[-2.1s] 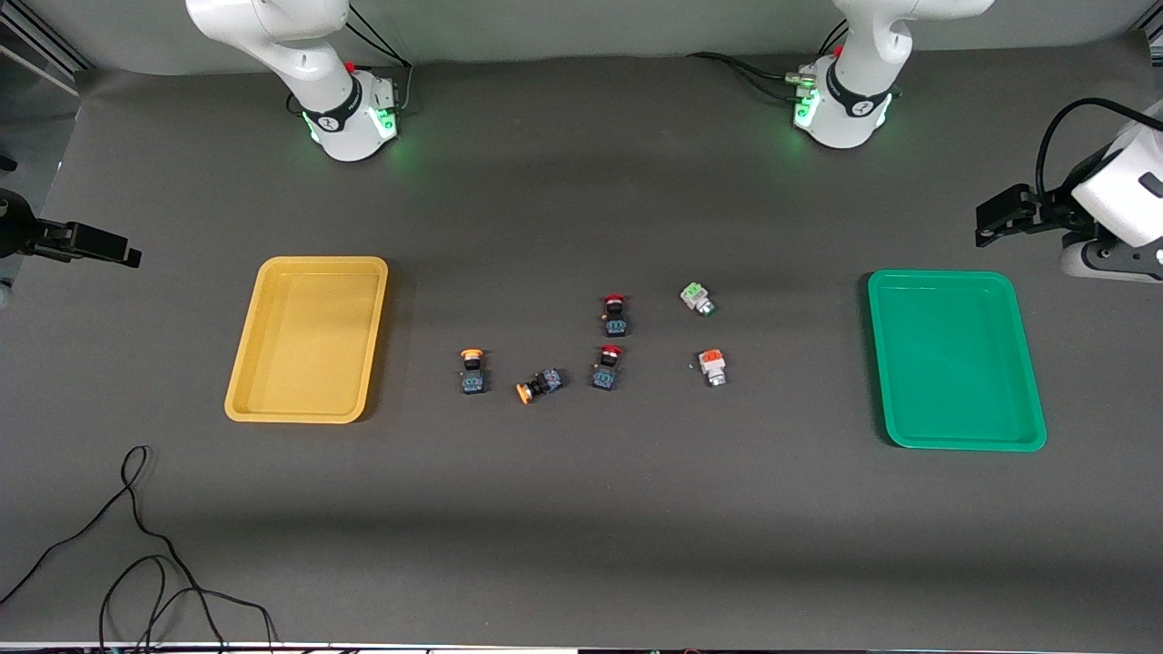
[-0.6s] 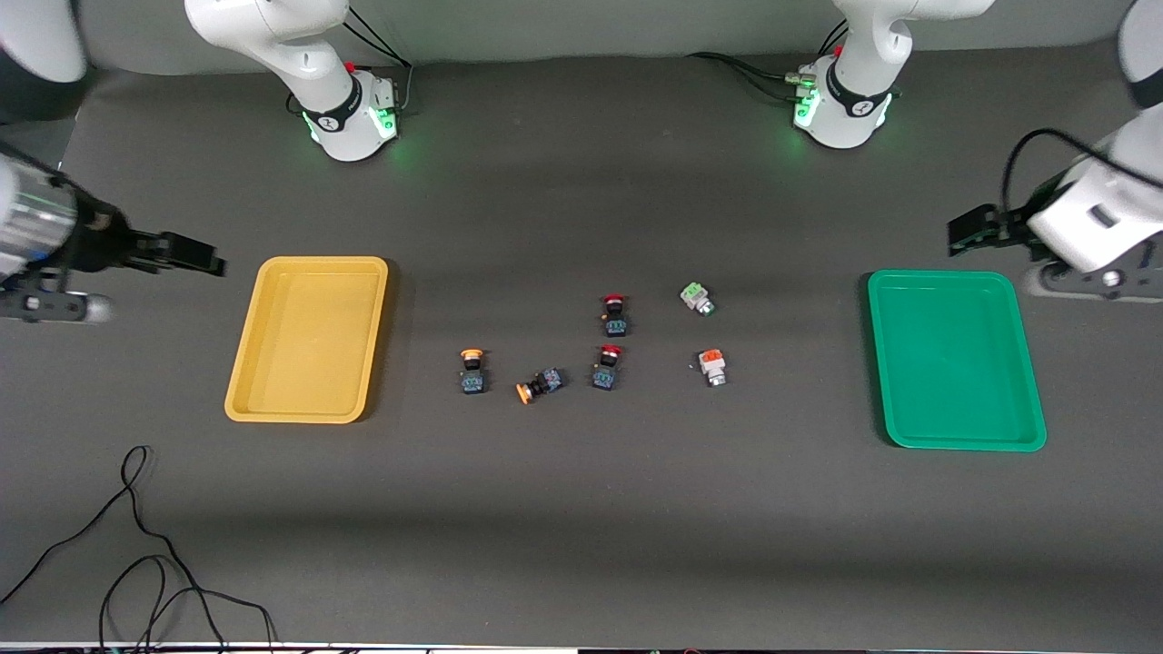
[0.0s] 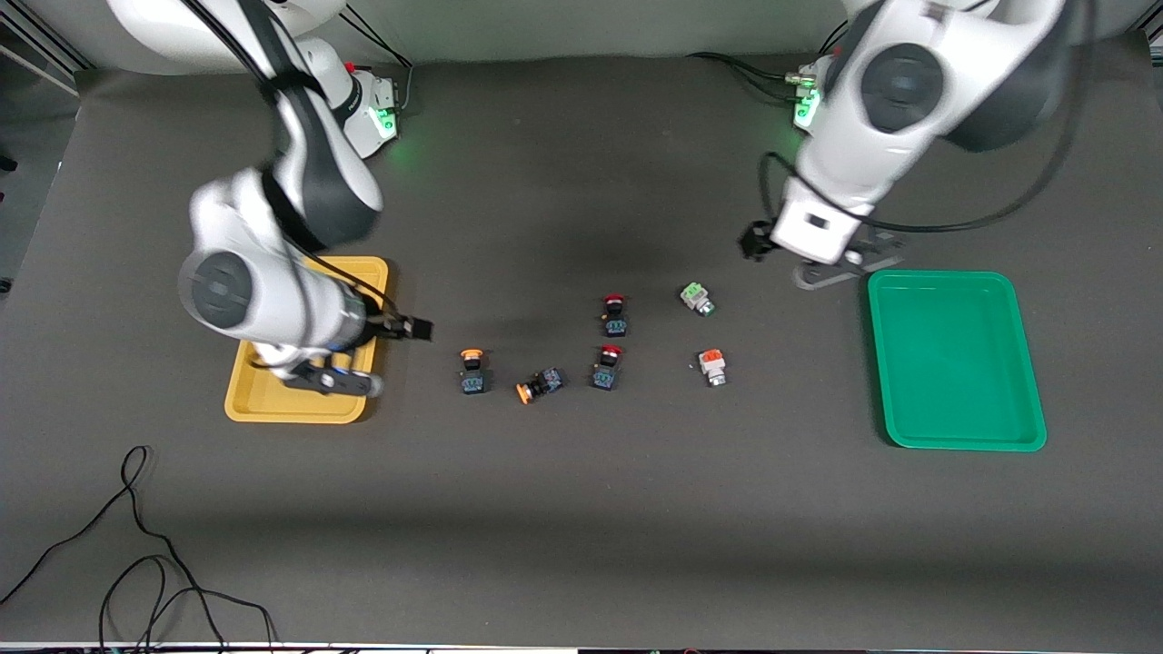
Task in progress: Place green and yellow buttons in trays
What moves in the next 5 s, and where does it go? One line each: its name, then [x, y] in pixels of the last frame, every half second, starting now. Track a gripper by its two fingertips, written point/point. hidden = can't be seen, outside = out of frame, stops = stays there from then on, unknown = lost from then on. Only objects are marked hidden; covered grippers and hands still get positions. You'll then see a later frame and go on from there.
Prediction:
yellow-capped black button: [472, 371] [472, 371] [469, 371] [456, 371] [383, 356] [312, 341] [316, 341] [336, 345] hidden hidden hidden
green-topped white button: [696, 298] [696, 298] hidden hidden hidden hidden hidden [949, 347] [937, 347] [924, 347] [916, 347]
robot's left gripper: [758, 256]/[818, 236] [700, 255]/[752, 230] [682, 297]/[725, 275] [677, 317]/[716, 296] [682, 307]/[701, 297] [721, 320]/[741, 309] [886, 322]/[911, 317] [946, 342]/[969, 342] [905, 343]/[928, 344] [949, 344]/[1007, 345] [877, 361]/[936, 362]
robot's right gripper: [370, 328]/[423, 334] [426, 352]/[473, 356] [441, 368]/[482, 371] [449, 374]/[470, 376] [346, 351]/[369, 352] [284, 342]/[305, 341] [328, 346]/[347, 344] [308, 348]/[346, 346] [267, 343]/[308, 343] [321, 340]/[363, 362] [450, 368]/[489, 396]

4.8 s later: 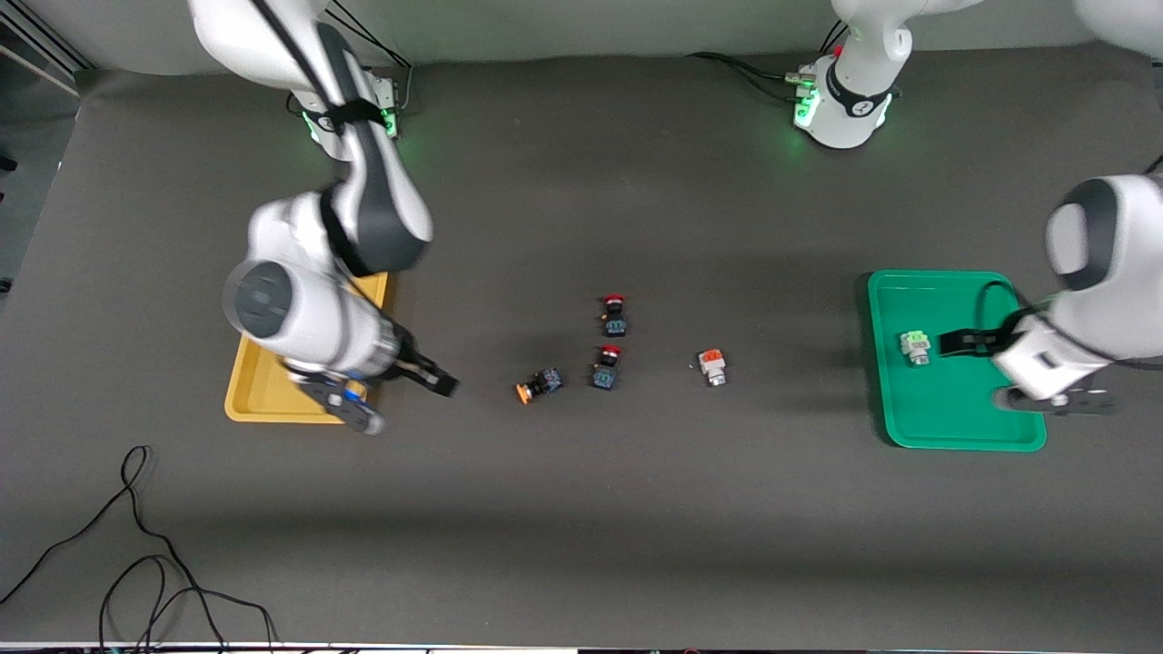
yellow-capped black button: [540, 385] [540, 385] [540, 385] [537, 384] [501, 368] [368, 350] [292, 356] stops
orange-topped white button: [712, 367] [712, 367] hidden hidden hidden [932, 325] [1029, 337] [1012, 353] [1009, 353] stops
robot's left gripper: [939, 352]/[1001, 354] [750, 368]/[804, 365] [685, 370]/[734, 361] [691, 379]/[728, 370] [712, 371]/[732, 366] [869, 344]/[894, 339] [1036, 336]/[1062, 337] [973, 359]/[995, 361] [963, 357]/[1013, 360] stops
robot's right gripper: [413, 358]/[453, 385] [498, 377]/[533, 403] [518, 376]/[545, 402] [527, 381]/[541, 398] [497, 375]/[509, 386] [359, 358]/[378, 360] [275, 362]/[293, 360] [275, 362]/[292, 360] [293, 358]/[308, 355] [272, 365]/[314, 356] [201, 338]/[253, 330]

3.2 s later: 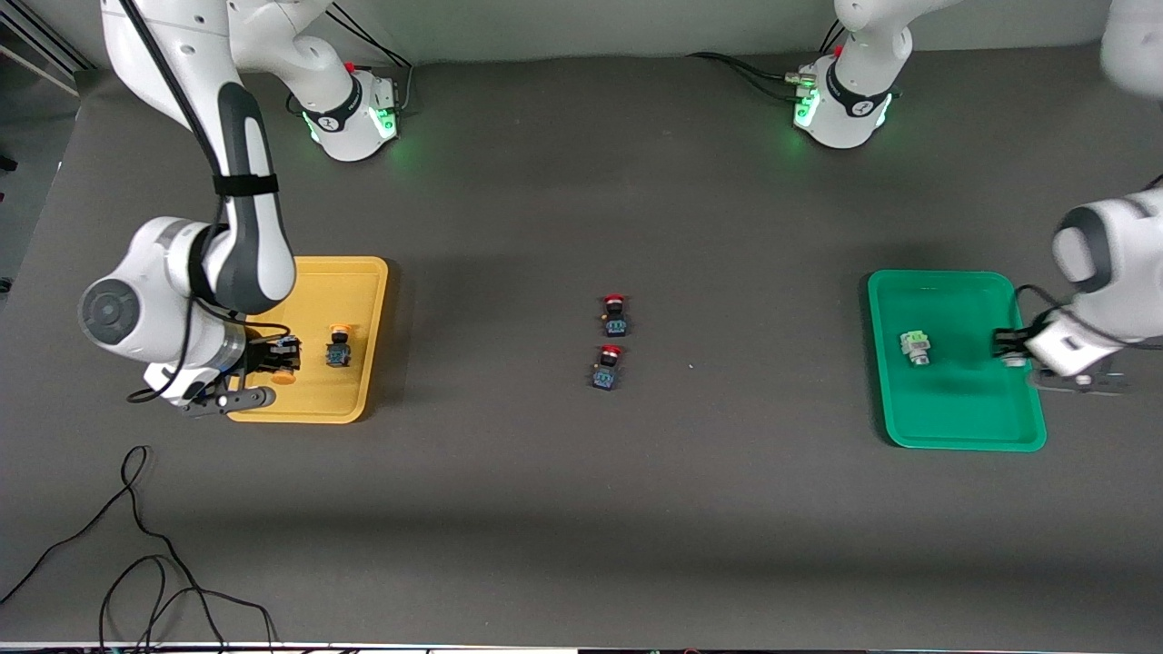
orange-topped white button: [1014, 352] [1011, 353] [1007, 353] [1004, 353] [1001, 353] [997, 354] stops
robot's left gripper: [996, 353]/[1019, 355] [969, 358]/[1002, 361] [963, 357]/[1013, 360] [963, 357]/[1013, 360] [963, 357]/[1014, 361] [963, 357]/[1013, 361] [962, 354]/[1012, 358] [962, 354]/[1012, 358] [958, 340]/[1006, 343] [1052, 328]/[1119, 332] [1042, 314]/[1113, 320]
robot's right gripper: [276, 368]/[293, 365] [286, 358]/[302, 356] [289, 359]/[314, 354] [252, 360]/[298, 350] [161, 314]/[221, 312] [49, 250]/[120, 259] [65, 256]/[136, 264] [52, 260]/[125, 266] [46, 246]/[116, 249] [51, 223]/[120, 222] [52, 223]/[122, 222]

